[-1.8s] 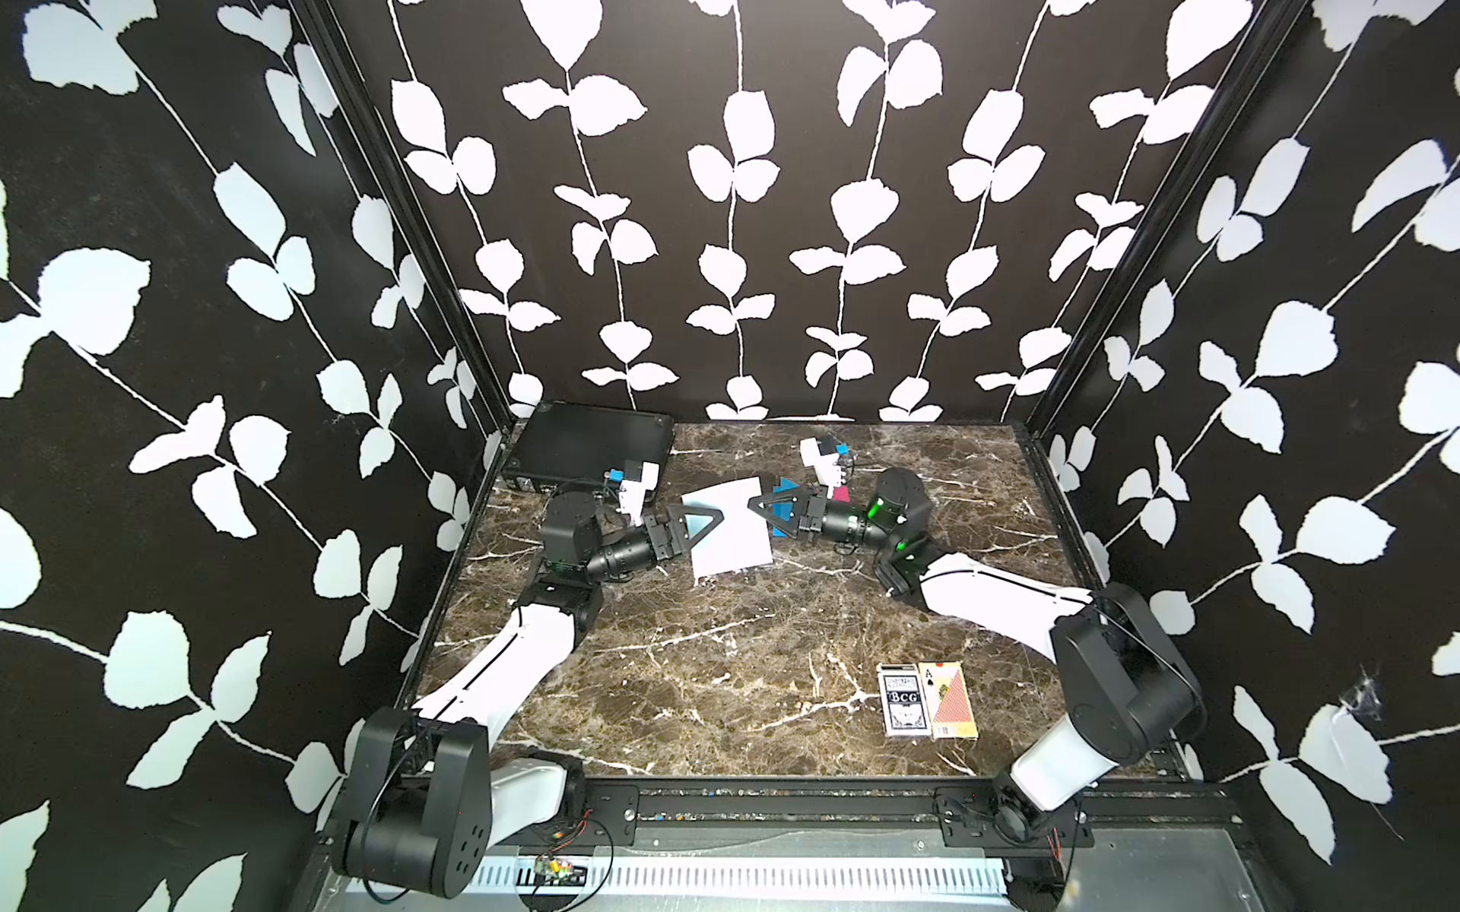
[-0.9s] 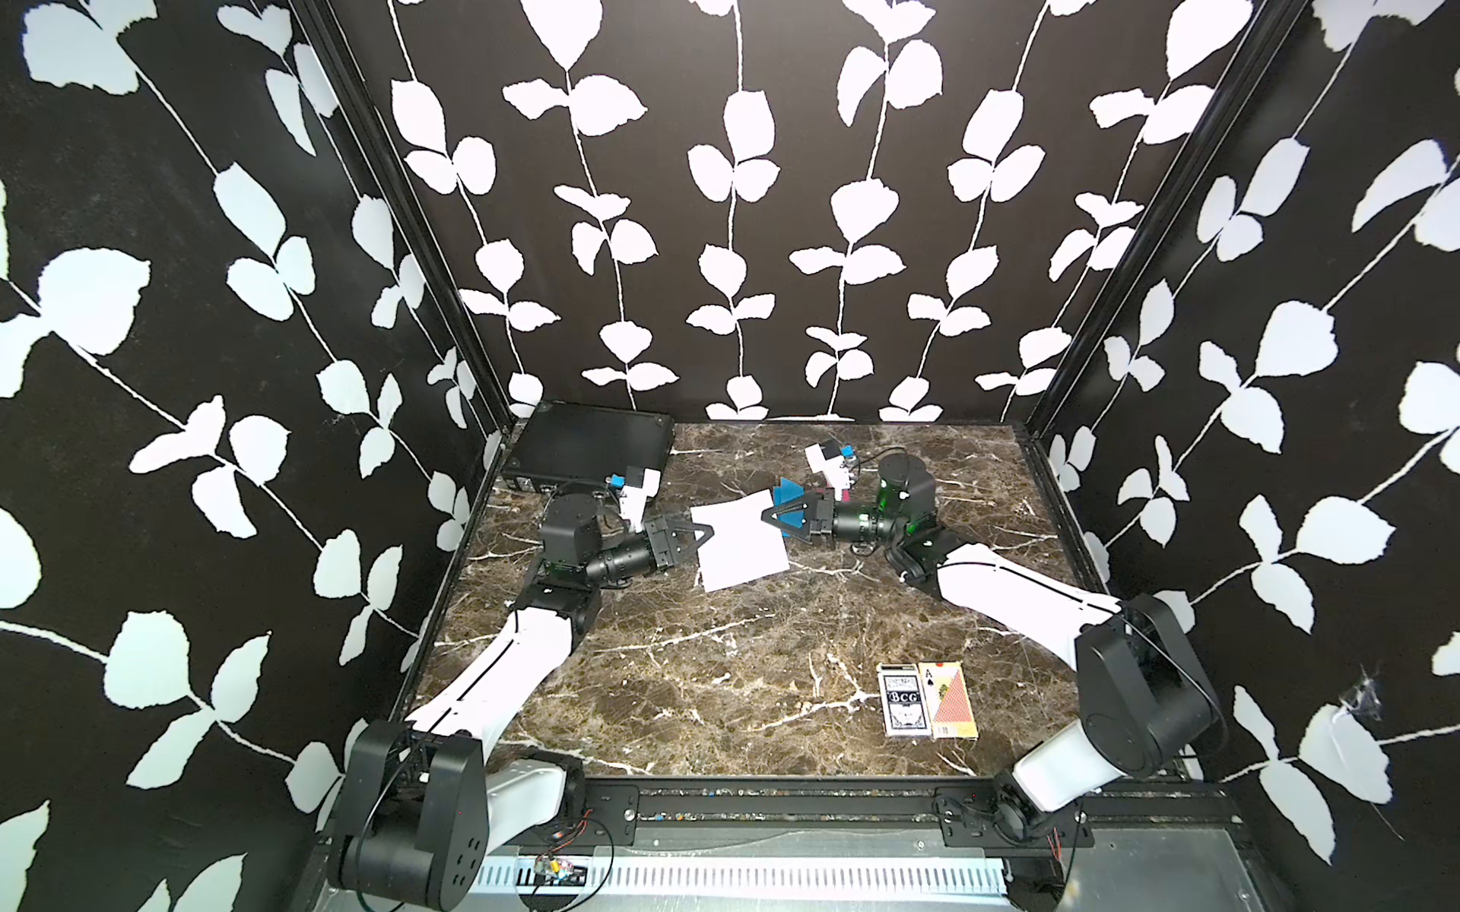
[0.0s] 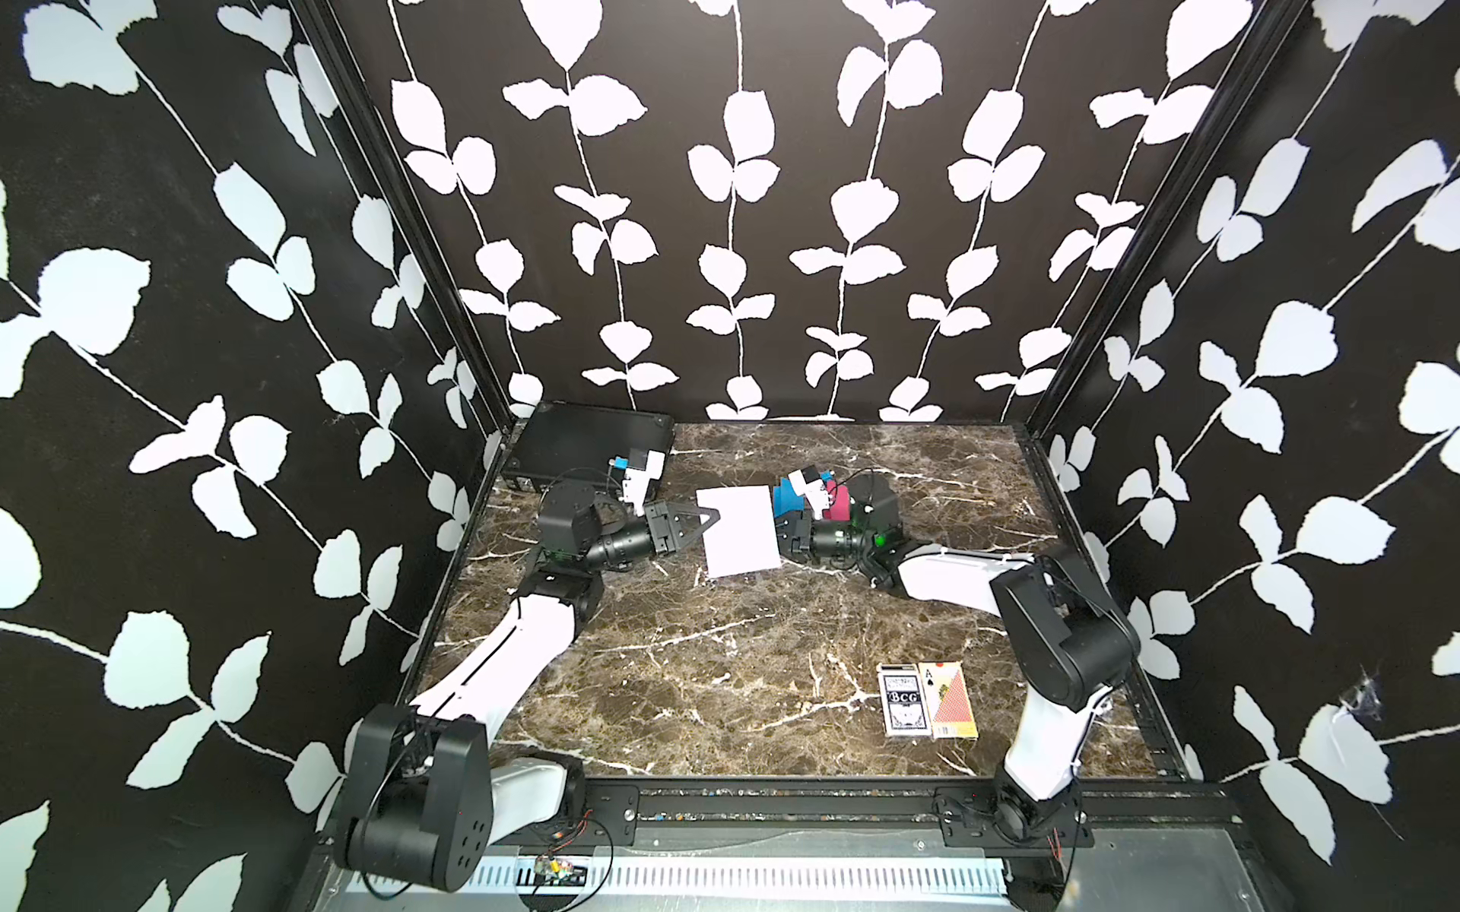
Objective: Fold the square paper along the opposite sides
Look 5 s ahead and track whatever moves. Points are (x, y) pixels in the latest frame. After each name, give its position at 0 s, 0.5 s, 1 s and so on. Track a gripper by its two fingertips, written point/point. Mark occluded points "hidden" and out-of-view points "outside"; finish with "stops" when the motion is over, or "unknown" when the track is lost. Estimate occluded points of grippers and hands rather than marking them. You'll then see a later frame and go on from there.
robot's right gripper: (750, 533)/(755, 538) (772, 526)/(773, 531) (756, 542)/(759, 547) (778, 538)/(783, 543) (742, 539)/(747, 544) (761, 521)/(762, 525) (768, 528)/(768, 532) (739, 554)/(742, 558) (729, 558)/(733, 559) (725, 552)/(728, 551) (722, 549)/(724, 550)

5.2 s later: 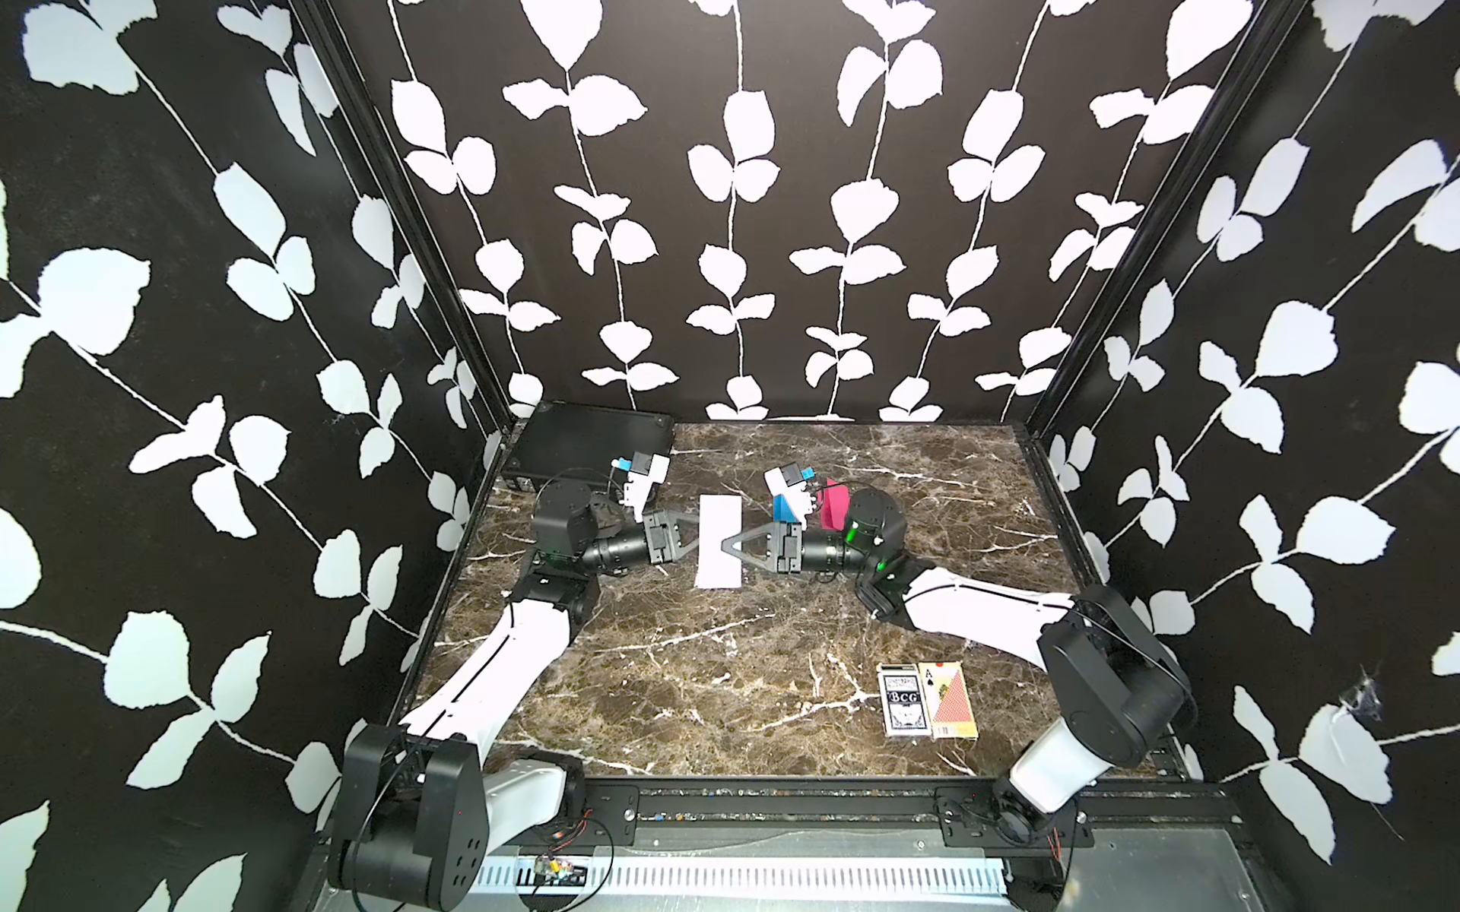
light blue square paper: (719, 543) (719, 540) (721, 543) (721, 543) (723, 543) (723, 540) (723, 538) (723, 538) (735, 570) (741, 643) (740, 644)
robot's left gripper: (720, 526)/(721, 526) (720, 526)/(721, 526) (720, 526)/(721, 526) (720, 527)/(721, 526) (701, 518)/(708, 517) (680, 522)/(701, 519) (716, 527)/(724, 527) (720, 527)/(721, 527) (730, 536)/(732, 535) (742, 633)/(744, 633) (740, 636)/(742, 636)
robot's right gripper: (723, 544)/(725, 546) (724, 543)/(726, 544) (725, 546)/(726, 548) (725, 547)/(726, 547) (727, 546)/(727, 546) (727, 542)/(727, 542) (728, 540)/(728, 540) (728, 538)/(728, 539) (784, 555)/(794, 544) (775, 644)/(784, 626) (745, 639)/(750, 629)

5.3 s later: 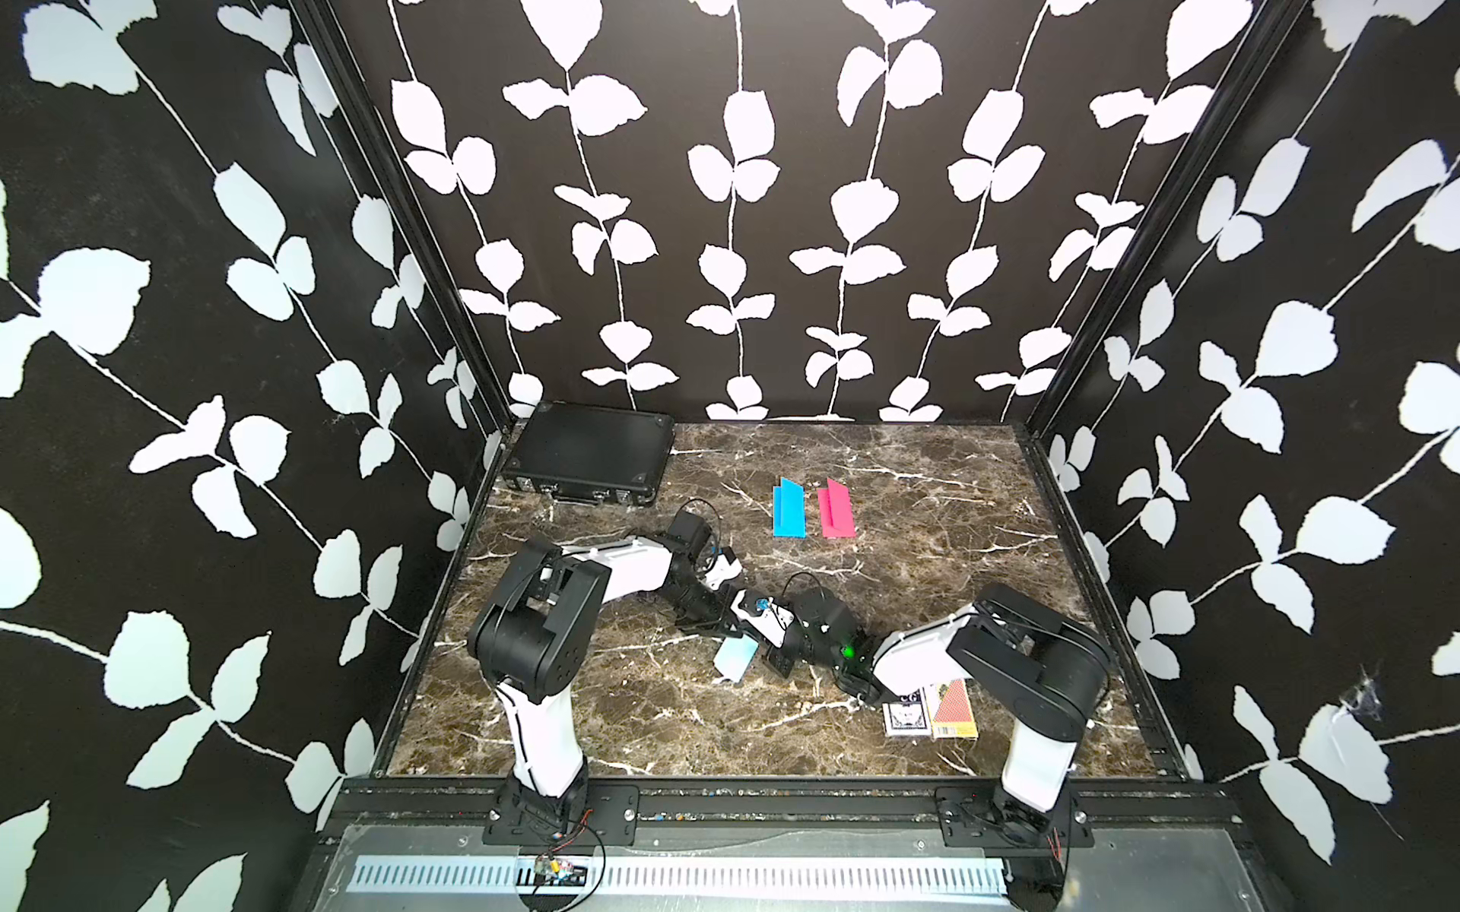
robot's right gripper: (741, 629)/(742, 626) (745, 637)/(746, 635) (753, 641)/(753, 640) (737, 635)/(737, 634) (739, 646)/(739, 645) (740, 655)/(740, 654) (737, 670)/(737, 669) (745, 630)/(746, 629) (728, 628)/(729, 627) (740, 617)/(740, 616) (757, 606)/(758, 605)

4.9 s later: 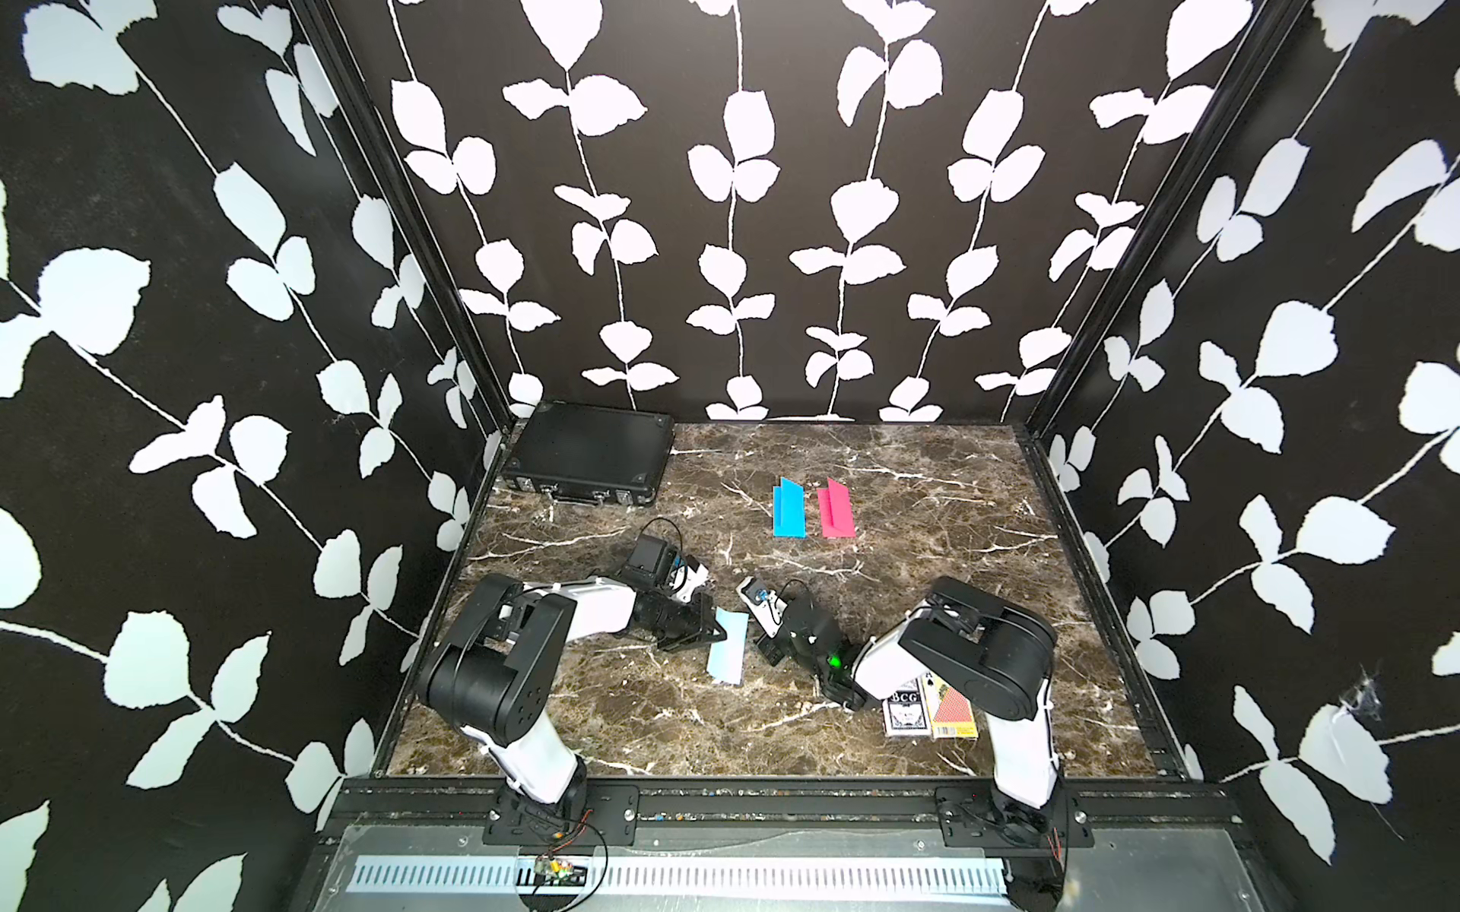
robot's right gripper: (752, 607)/(752, 606) (741, 618)/(741, 617) (738, 627)/(738, 627) (752, 626)/(753, 625) (747, 607)/(748, 607) (730, 622)/(730, 621) (740, 618)/(740, 618) (756, 618)/(756, 618) (738, 630)/(739, 630) (733, 642)/(733, 641) (744, 653)/(745, 652)

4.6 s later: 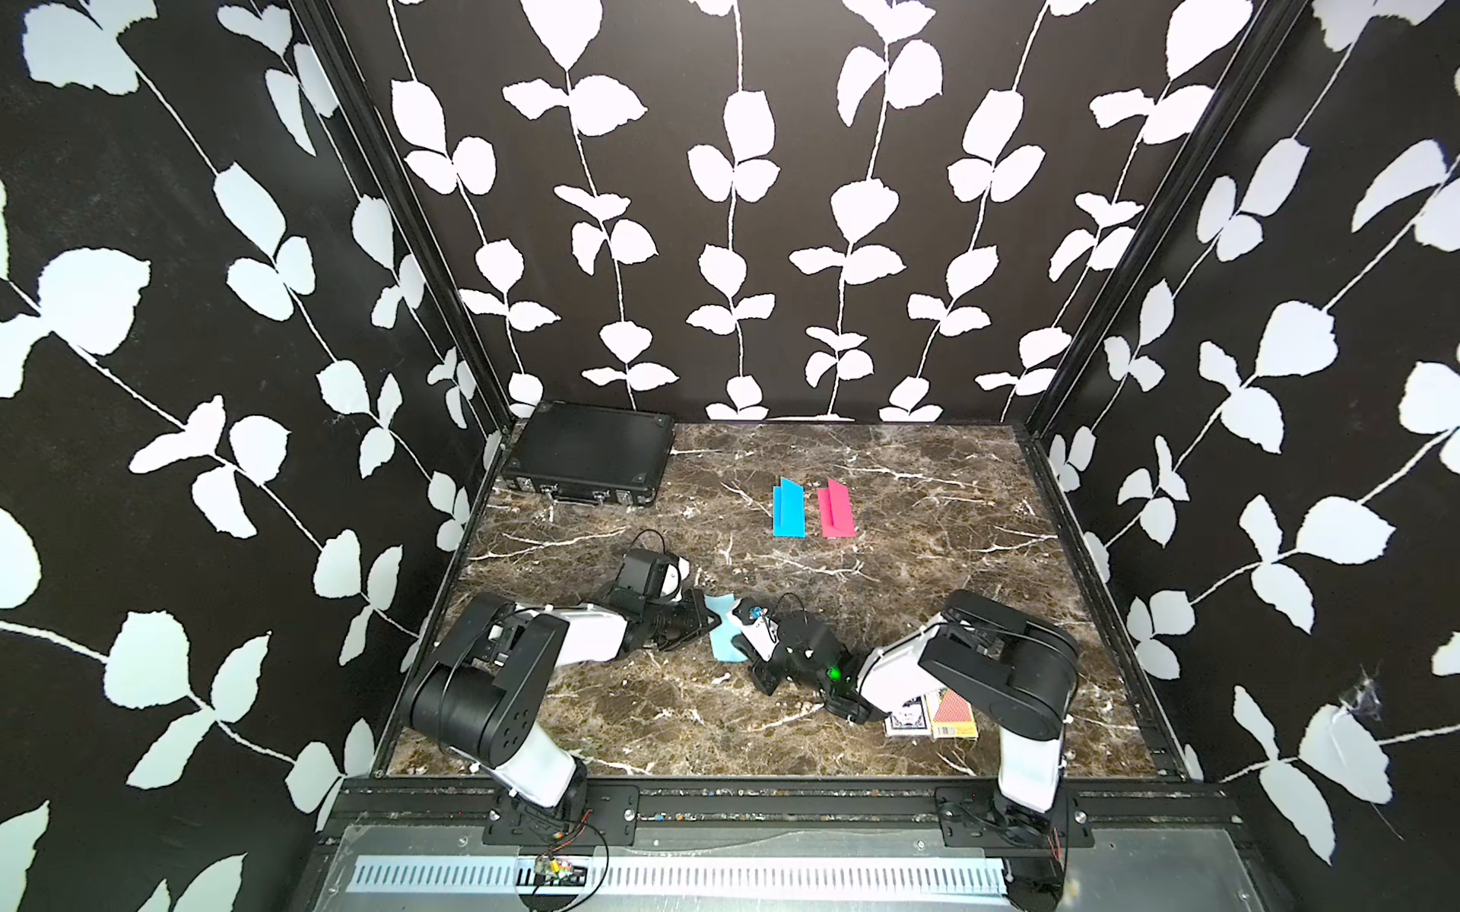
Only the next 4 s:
light blue square paper: (725, 627) (723, 627) (721, 629) (722, 626) (721, 573) (721, 502) (726, 503) stops
robot's left gripper: (716, 621)/(719, 620) (714, 622)/(716, 621) (716, 624)/(718, 623) (716, 624)/(718, 624) (722, 550)/(724, 549) (723, 507)/(725, 506) (727, 498)/(749, 487) (684, 491)/(729, 481) (583, 540)/(639, 547)
robot's right gripper: (735, 643)/(735, 642) (745, 655)/(746, 655) (728, 595)/(729, 594) (730, 602)/(731, 602) (773, 564)/(775, 563) (804, 553)/(807, 552) (808, 557)/(815, 553) (840, 537)/(886, 525) (919, 533)/(977, 525)

